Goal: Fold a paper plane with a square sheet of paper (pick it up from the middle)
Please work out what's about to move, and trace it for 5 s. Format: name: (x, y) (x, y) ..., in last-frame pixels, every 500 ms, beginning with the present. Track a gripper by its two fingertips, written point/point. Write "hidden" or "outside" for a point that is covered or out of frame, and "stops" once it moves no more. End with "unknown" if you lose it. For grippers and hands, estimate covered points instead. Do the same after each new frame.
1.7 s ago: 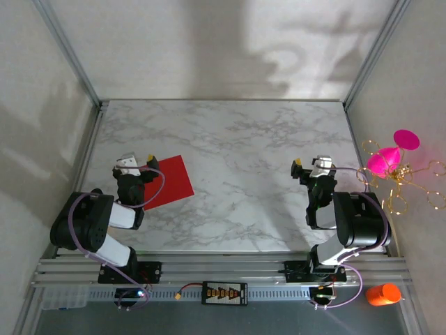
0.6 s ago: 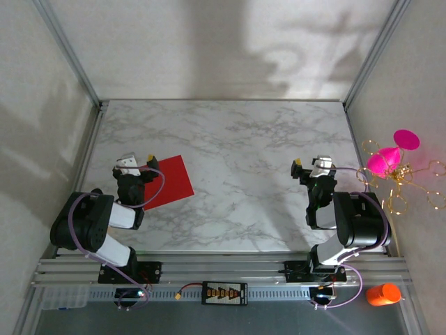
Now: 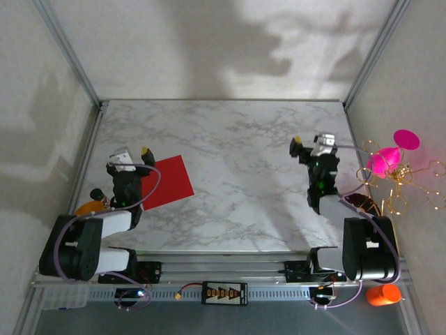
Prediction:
red sheet of paper: (163, 182) (163, 182) (163, 182) (164, 182) (202, 175) (209, 174) (211, 174) (212, 174) (212, 174) (212, 174) (218, 169)
robot's left gripper: (118, 156)/(143, 148) (123, 147)/(142, 133) (116, 148)/(133, 131) (117, 149)/(134, 133) (126, 147)/(143, 131) (162, 152)/(182, 140) (196, 165)/(218, 162) (205, 170)/(224, 170) (205, 170)/(223, 170) (205, 170)/(222, 170) (207, 170)/(216, 169)
robot's right gripper: (298, 138)/(323, 141) (227, 139)/(247, 141) (169, 173)/(180, 169) (166, 176)/(177, 173) (203, 172)/(215, 171) (219, 147)/(235, 151) (249, 146)/(269, 154) stops

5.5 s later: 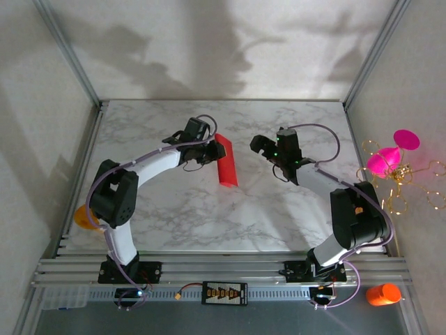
red sheet of paper: (226, 161) (229, 167) (225, 173) stops
robot's left gripper: (220, 156)/(225, 155) (223, 166)/(226, 164) (217, 170)/(220, 168) (216, 171)/(219, 170) (211, 170)/(220, 167) (210, 174)/(220, 170) stops
robot's right gripper: (255, 142)/(273, 153) (246, 148)/(255, 154) (233, 165)/(238, 167) (230, 172)/(231, 172) (230, 173)/(232, 174) (229, 173)/(232, 174) (228, 167)/(233, 170) (238, 161)/(245, 166) stops

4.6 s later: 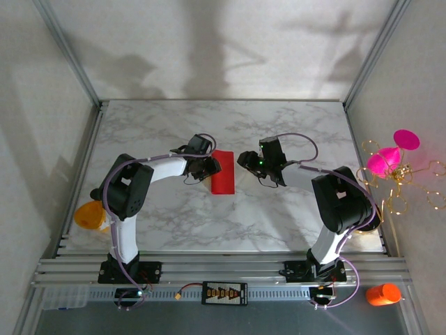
robot's left gripper: (210, 176)/(218, 172) (210, 176)/(218, 173) (210, 176)/(218, 173) (210, 176)/(218, 173) (211, 175)/(219, 171) (211, 159)/(219, 156) (223, 169)/(225, 168) (220, 174)/(223, 173) (215, 173)/(218, 172) (207, 168)/(210, 167) (213, 178)/(216, 177)
robot's right gripper: (239, 161)/(247, 166) (239, 162)/(247, 167) (233, 168)/(236, 170) (228, 170)/(230, 171) (229, 173)/(231, 174) stops

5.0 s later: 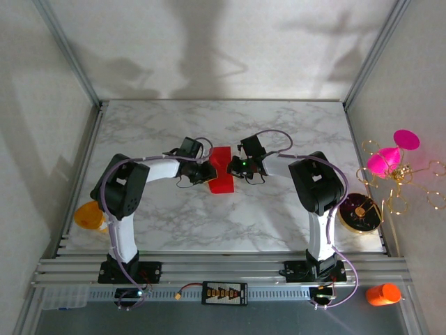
robot's left gripper: (213, 178)/(215, 177) (210, 177)/(213, 176) (214, 185)/(217, 184) (204, 186)/(207, 184) (215, 185)/(218, 184) (206, 195)/(208, 194) (218, 162)/(220, 161) (214, 166)/(215, 165) (200, 158)/(202, 156) (215, 159)/(217, 158) (202, 155)/(204, 154)

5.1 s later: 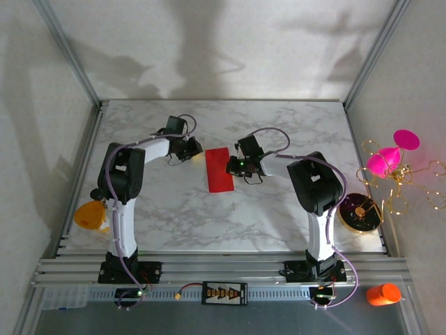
robot's left gripper: (200, 153)/(202, 152) (214, 148)/(216, 147) (208, 151)/(210, 150) (192, 141)/(195, 139) (212, 157)/(214, 156) (209, 160)/(210, 159) stops
robot's right gripper: (230, 175)/(230, 175) (230, 175)/(230, 175) (230, 174)/(230, 174) (229, 168)/(229, 168) (228, 169)/(229, 169) (228, 170)/(229, 170) (220, 175)/(221, 175) (211, 176)/(212, 176) (209, 179)/(209, 179) (213, 185)/(213, 185) (218, 192)/(218, 192)

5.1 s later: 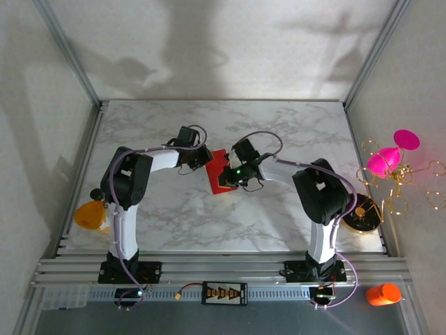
robot's left gripper: (211, 160)/(212, 159) (213, 155)/(217, 153) (215, 161)/(219, 158) (220, 167)/(222, 165) stops
robot's right gripper: (219, 185)/(220, 185) (230, 168)/(232, 169) (226, 169)/(229, 170) (230, 170)/(233, 172) (236, 172)/(243, 176) (237, 184)/(245, 188) (236, 188)/(243, 192) stops

